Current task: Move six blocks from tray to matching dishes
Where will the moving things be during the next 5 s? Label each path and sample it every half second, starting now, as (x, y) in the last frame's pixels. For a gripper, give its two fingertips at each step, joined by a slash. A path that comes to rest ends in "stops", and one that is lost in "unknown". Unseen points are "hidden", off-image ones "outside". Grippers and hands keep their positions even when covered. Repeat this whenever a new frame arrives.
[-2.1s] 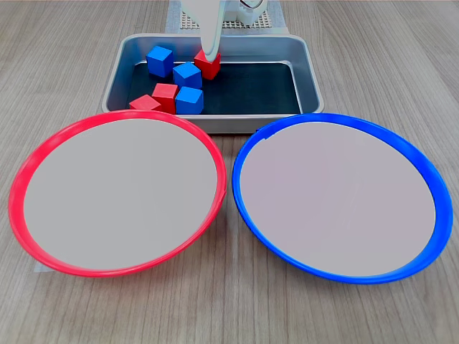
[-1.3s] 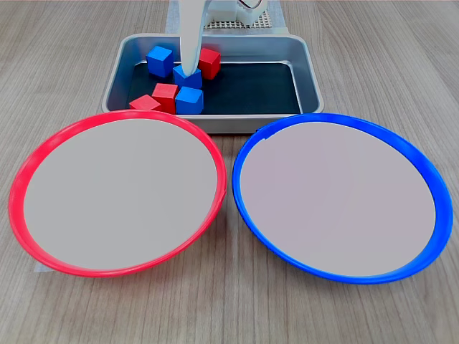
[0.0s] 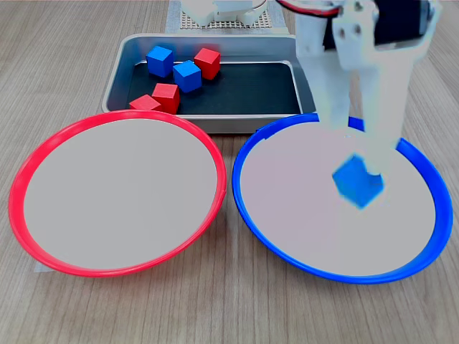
blue block: (358, 181) (342, 196) (326, 212) (313, 224) stops
red block: (166, 99) (166, 99) (166, 99) (161, 100) (137, 105) (128, 218) stops
red block: (146, 110) (146, 110) (146, 110) (146, 110) (146, 110) (146, 110) (146, 110) (147, 110) (147, 110) (134, 95) (129, 128)
white robot gripper: (337, 145)/(374, 174) (270, 127)/(306, 149) (202, 108)/(237, 123) (146, 95)/(176, 105) (135, 99)/(144, 116) (136, 97)/(133, 114) (143, 97)/(131, 115) (150, 97)/(129, 116) (158, 97)/(127, 118) (146, 86)/(121, 106) (138, 54)/(125, 71)

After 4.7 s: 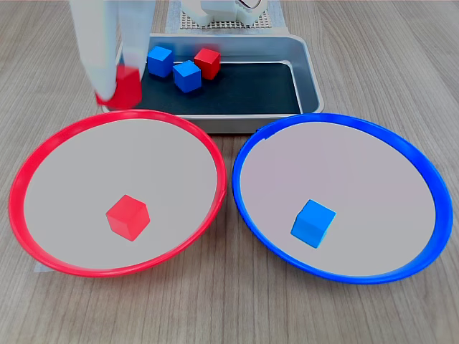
red block: (119, 87) (136, 155) (146, 196) stops
blue block: (187, 77) (187, 77) (187, 77) (187, 77) (213, 99) (279, 153) (344, 208) (357, 219) stops
blue block: (160, 62) (160, 62) (160, 62) (160, 62) (160, 62) (160, 62) (160, 62) (158, 62) (156, 62) (206, 58) (316, 180)
white robot gripper: (133, 77)/(105, 100) (141, 39)/(138, 52) (157, 32)/(177, 44) (175, 60)/(205, 78) (183, 60)/(208, 76) (196, 49)/(218, 63) (210, 38)/(227, 49) (187, 45)/(206, 55) (155, 56)/(177, 65) (190, 49)/(216, 70) (300, 151)/(364, 175)

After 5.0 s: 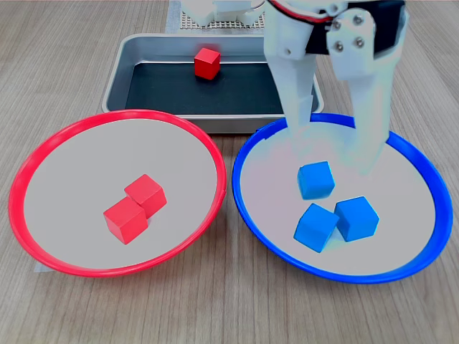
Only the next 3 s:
red block: (125, 220) (125, 220) (125, 220) (125, 220) (131, 215) (138, 206) (138, 206)
red block: (146, 196) (146, 196) (146, 196) (146, 196) (150, 191) (157, 185) (157, 185)
blue block: (316, 180) (348, 188) stops
red block: (207, 64) (207, 64) (202, 63) (156, 91) (99, 171) (107, 226) (107, 226)
white robot gripper: (300, 151)/(364, 175) (176, 37)/(187, 39) (182, 55)/(201, 61) (150, 88)/(152, 102) (84, 108)/(75, 126) (115, 79)/(126, 87) (211, 57)/(209, 62)

